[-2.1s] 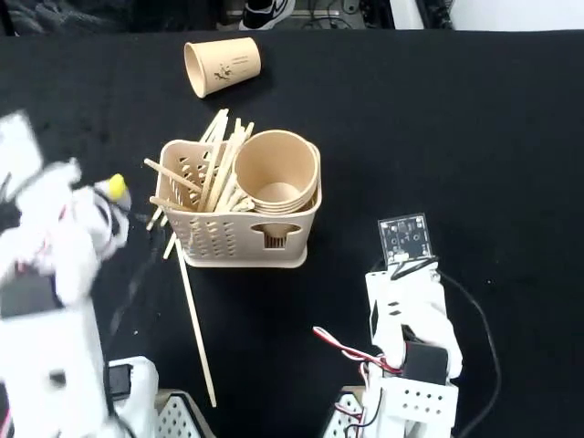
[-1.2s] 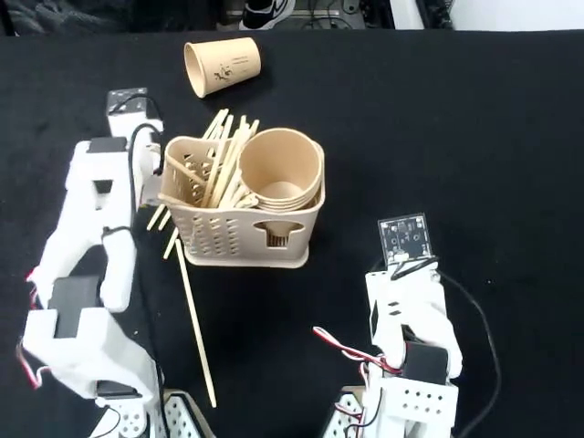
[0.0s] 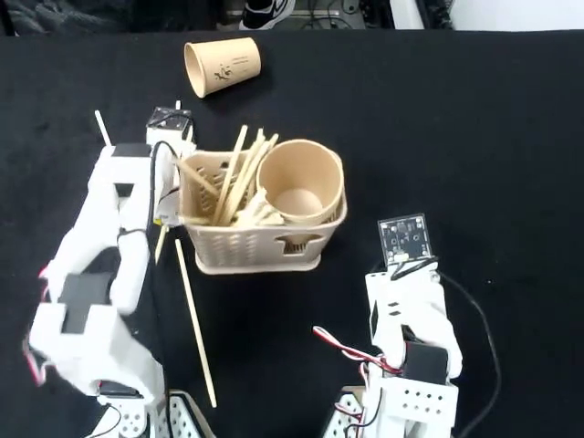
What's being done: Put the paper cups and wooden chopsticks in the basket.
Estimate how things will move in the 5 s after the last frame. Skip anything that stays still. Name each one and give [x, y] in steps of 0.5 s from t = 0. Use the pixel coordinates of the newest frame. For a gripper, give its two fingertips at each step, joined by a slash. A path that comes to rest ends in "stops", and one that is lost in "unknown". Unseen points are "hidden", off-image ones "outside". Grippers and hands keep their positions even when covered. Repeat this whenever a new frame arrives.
beige plastic basket: [262, 211] [260, 222] stops
wooden chopstick: [172, 199] [132, 135] [40, 144] [122, 130] [196, 169] [224, 191] stops
left gripper: [161, 217]/[170, 215] [129, 175]/[140, 177] [37, 147]/[47, 142] [147, 167]/[159, 167] [149, 171]/[181, 169] [78, 162]/[115, 145] [76, 143]/[110, 127] [88, 149]/[113, 135] [94, 160]/[110, 150] [85, 137]/[107, 121] [94, 150]/[110, 141]

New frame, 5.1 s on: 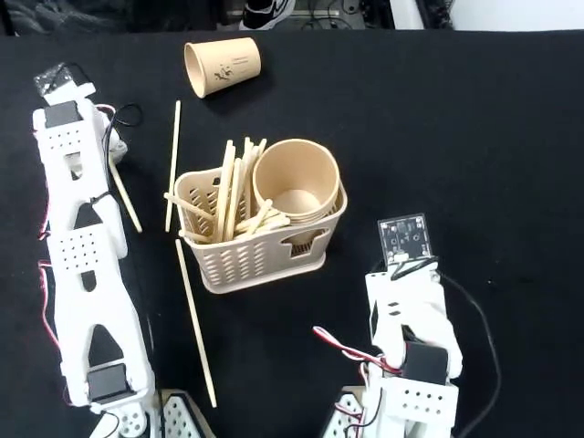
wooden chopstick: [115, 173] [115, 202] [108, 205] [101, 163] [126, 163] [128, 161] [142, 162] [195, 177] [214, 190] stops
left gripper: [97, 155]/[110, 148] [99, 171]/[107, 167] [88, 170]/[96, 165] [94, 158]/[103, 153] [120, 162]/[132, 158] [125, 159]/[137, 155] [132, 160]/[151, 156] [136, 165]/[180, 163] [104, 141]/[149, 140] [150, 151]/[181, 149] [158, 158]/[180, 156]

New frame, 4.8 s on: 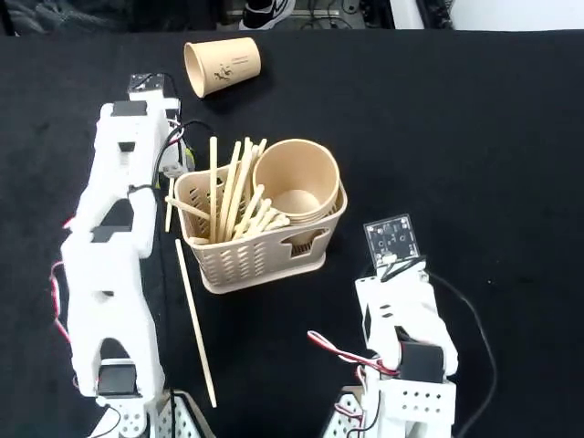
wooden chopstick: [229, 192] [229, 192] [229, 192] [229, 192] [226, 198] [227, 216] [231, 197] [233, 190] stops
wooden chopstick: [214, 190] [214, 190] [214, 190] [214, 190] [216, 196] [231, 220] [238, 212] stops
wooden chopstick: [173, 166] hidden [148, 166] [147, 146] [123, 137] [68, 129] [72, 141] [135, 148] [198, 175] [213, 190] [213, 190]
left gripper: [161, 157]/[189, 153] [155, 161]/[168, 159] [145, 164]/[153, 162] [143, 153]/[152, 151] [124, 146]/[134, 143] [94, 151]/[109, 146] [92, 153]/[109, 147] [146, 162]/[161, 160] [151, 177]/[183, 176] [134, 213]/[173, 194] [139, 262]/[171, 214]

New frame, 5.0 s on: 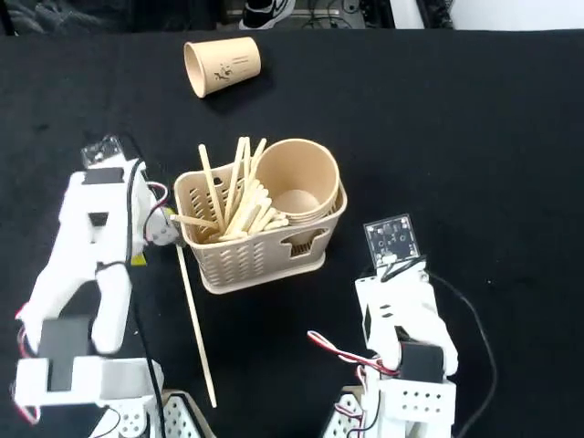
beige plastic basket: [260, 224] [267, 222] stops
wooden chopstick: [233, 190] [241, 188] stops
wooden chopstick: [241, 209] [248, 207] stops
wooden chopstick: [213, 190] [220, 189] stops
wooden chopstick: [196, 323] [192, 324] [177, 294] [145, 217] [110, 137] [166, 163] [204, 188] [236, 203] [255, 213] stops
left gripper: [139, 262]/[171, 214] [151, 259]/[170, 237] [142, 224]/[153, 217] [99, 142]/[112, 134] [41, 70]/[58, 64] [113, 108]/[131, 110] [164, 131]/[181, 132] [101, 173]/[140, 167] [69, 216]/[116, 203] [88, 249]/[124, 234] [96, 256]/[129, 245]

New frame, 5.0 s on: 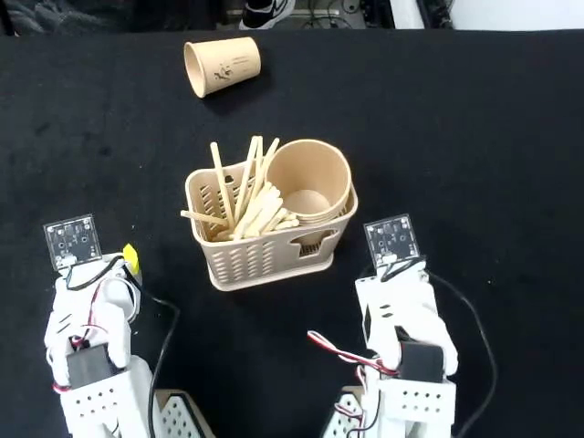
left gripper: [96, 256]/[129, 245] [99, 256]/[117, 251] [111, 276]/[122, 276] stops

